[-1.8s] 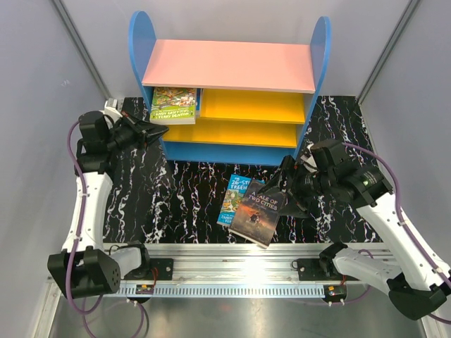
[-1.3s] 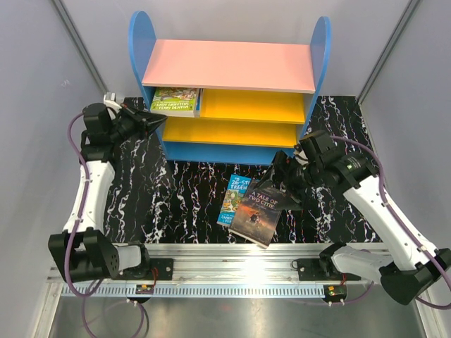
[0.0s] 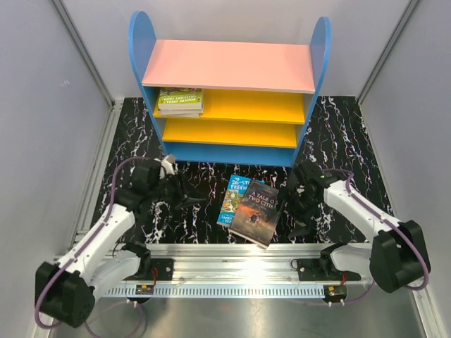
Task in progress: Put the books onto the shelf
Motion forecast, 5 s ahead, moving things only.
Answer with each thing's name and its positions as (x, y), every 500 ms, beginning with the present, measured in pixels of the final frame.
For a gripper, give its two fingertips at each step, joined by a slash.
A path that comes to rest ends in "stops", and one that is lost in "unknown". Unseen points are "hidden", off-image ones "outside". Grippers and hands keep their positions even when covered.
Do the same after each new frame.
dark Tale of Two Cities book: (258, 213) (258, 213) (253, 210) (248, 206) (243, 205) (241, 204) (243, 203) (237, 187) (209, 101) (171, 39) (145, 31)
blue 26-Storey Treehouse book: (240, 203) (242, 203) (249, 203) stops
robot's left gripper: (199, 200)/(204, 196) (221, 214)/(236, 209) (228, 210)/(245, 208) (228, 212)/(246, 211) (224, 213)/(241, 212) (223, 213)/(229, 213) (229, 215)/(235, 214) (228, 206)/(232, 206) (195, 130)/(200, 131) (180, 59)/(187, 60) (147, 63)/(153, 62)
robot's right gripper: (268, 220)/(289, 235) (263, 224)/(281, 239) (260, 227)/(266, 234) (258, 224)/(259, 225) (254, 222)/(255, 223) (249, 223)/(250, 224) (251, 220)/(251, 220) (248, 216)/(263, 224) (258, 218)/(276, 227) (271, 230)/(291, 238) (286, 236)/(306, 242)

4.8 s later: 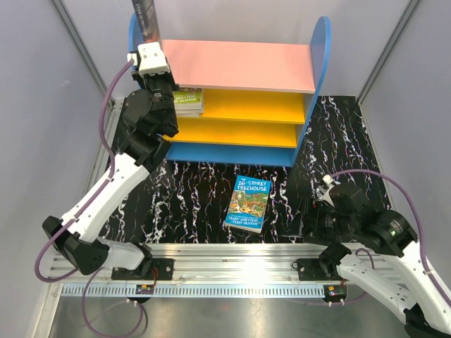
dark Tale of Two Cities book: (149, 30) (139, 33) (128, 37) (135, 34) (143, 32) (141, 29) (137, 28) (135, 30) (131, 34) (137, 34) (129, 35)
robot's left gripper: (153, 57)/(160, 56) (137, 64)/(142, 62) (138, 70)/(143, 68) (145, 63)/(150, 61) (142, 65)/(153, 60) (142, 71)/(156, 66) (147, 65)/(152, 63) (145, 70)/(151, 68) (143, 77)/(148, 74) (141, 78)/(154, 72) (144, 77)/(148, 75)
robot's right gripper: (284, 232)/(303, 239) (279, 231)/(299, 236) (268, 221)/(288, 226) (265, 219)/(285, 225) stops

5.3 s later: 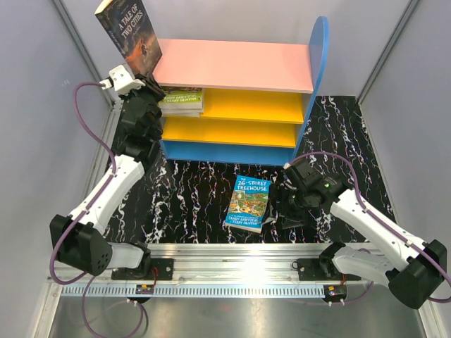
dark Tale of Two Cities book: (130, 35) (138, 36) (140, 37) (139, 38) (139, 39) (140, 39) (142, 39) (142, 39) (145, 40) (174, 71) (194, 120)
blue 26-Storey Treehouse book: (248, 204) (248, 204) (248, 204) (248, 204) (248, 204) (248, 204) (248, 204) (248, 204) (248, 204) (255, 205) (264, 208)
robot's left gripper: (144, 77)/(149, 74) (141, 79)/(150, 72) (141, 80)/(150, 73) (139, 82)/(150, 74) (137, 102)/(148, 94) (138, 128)/(150, 121) (150, 150)/(172, 143) (122, 104)/(153, 95) (191, 173)/(213, 174) (227, 204)/(245, 206) (246, 205)/(262, 205)
robot's right gripper: (263, 221)/(283, 226) (263, 222)/(283, 226) (263, 222)/(283, 227) (263, 222)/(283, 226) (263, 222)/(283, 226) (263, 223)/(282, 227) (249, 192)/(269, 197) (227, 170)/(244, 174) (249, 212)/(269, 217) (251, 218)/(271, 222) (257, 226)/(274, 230)

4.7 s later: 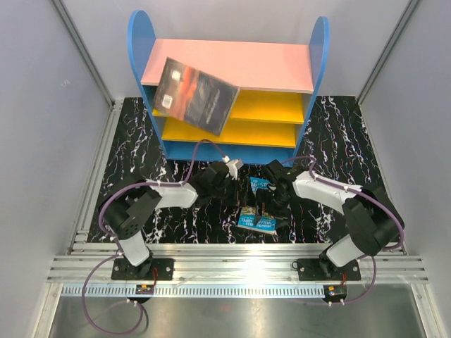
dark Tale of Two Cities book: (195, 96) (193, 141) (192, 171) (191, 188) stops
blue 26-Storey Treehouse book: (261, 206) (267, 210) (278, 219) (286, 226) (286, 219) (277, 202) (277, 193) (282, 188) (273, 182) (263, 176) (253, 154)
robot's left gripper: (243, 205)/(259, 206) (250, 204)/(265, 204) (272, 213)/(277, 212) (265, 219)/(276, 219) (270, 236)/(277, 227) (260, 228)/(266, 217) (273, 214)/(278, 205) (274, 213)/(276, 212) (268, 222)/(271, 222) (259, 210)/(261, 209) (264, 179)/(266, 176)
robot's right gripper: (255, 224)/(273, 228) (264, 233)/(270, 234) (271, 246)/(271, 246) (265, 222)/(265, 222) (266, 209)/(266, 209) (270, 211)/(271, 211) (279, 225)/(305, 227) (282, 215)/(307, 222) (277, 209)/(301, 217) (264, 196)/(284, 206) (258, 159)/(265, 174)

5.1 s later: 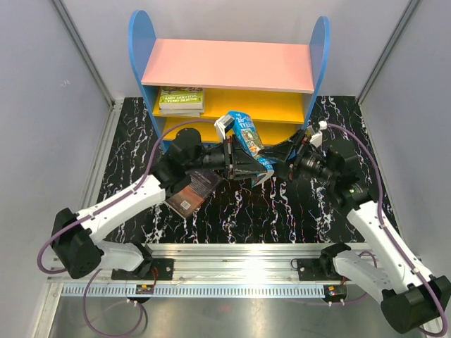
blue 26-Storey Treehouse book: (250, 147) (255, 115) (218, 101) (223, 108) (227, 114) (229, 117) (233, 118) (243, 119) (253, 144) (255, 145) (252, 136)
robot's left gripper: (266, 172)/(267, 169) (261, 153)/(262, 152) (223, 158)/(222, 159) (230, 163)/(230, 163) (238, 158)/(238, 158) (237, 162)/(237, 162) (235, 164)/(236, 164) (242, 166)/(242, 166) (215, 138)/(223, 144) (223, 135)/(229, 138) (242, 116)/(244, 117)
robot's right gripper: (259, 153)/(264, 167) (274, 146)/(266, 159) (281, 111)/(257, 126) (297, 87)/(263, 94) (276, 111)/(253, 127) (253, 105)/(246, 122) (245, 104)/(241, 122) (249, 94)/(246, 97) (258, 122)/(255, 125) (258, 121)/(255, 124) (257, 118)/(255, 121)

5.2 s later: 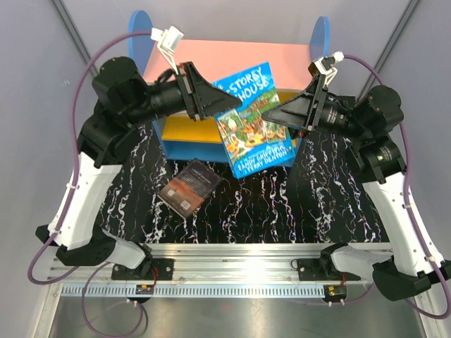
dark Tale of Two Cities book: (191, 188) (191, 188) (191, 188) (191, 188) (191, 188) (191, 188) (191, 188) (191, 188) (191, 188) (196, 190) (206, 194)
blue 26-Storey Treehouse book: (252, 120) (195, 59) (160, 33) (148, 32) stops
robot's left gripper: (237, 97)/(239, 97) (173, 40)/(179, 40) (151, 16)/(158, 17) (116, 13)/(136, 12) (106, 9)/(138, 7) (89, 42)/(126, 37) (115, 127)/(144, 120) (164, 175)/(186, 172) (174, 178)/(195, 176) (173, 182)/(194, 183) (204, 191)/(204, 191)
robot's right gripper: (263, 113)/(259, 122) (275, 133)/(283, 141) (275, 143)/(286, 153) (271, 144)/(285, 154) (271, 145)/(285, 155) (269, 150)/(284, 160) (235, 170)/(252, 178) (225, 192)/(242, 204) (230, 192)/(247, 203) (235, 191)/(252, 203) (238, 192)/(254, 204)

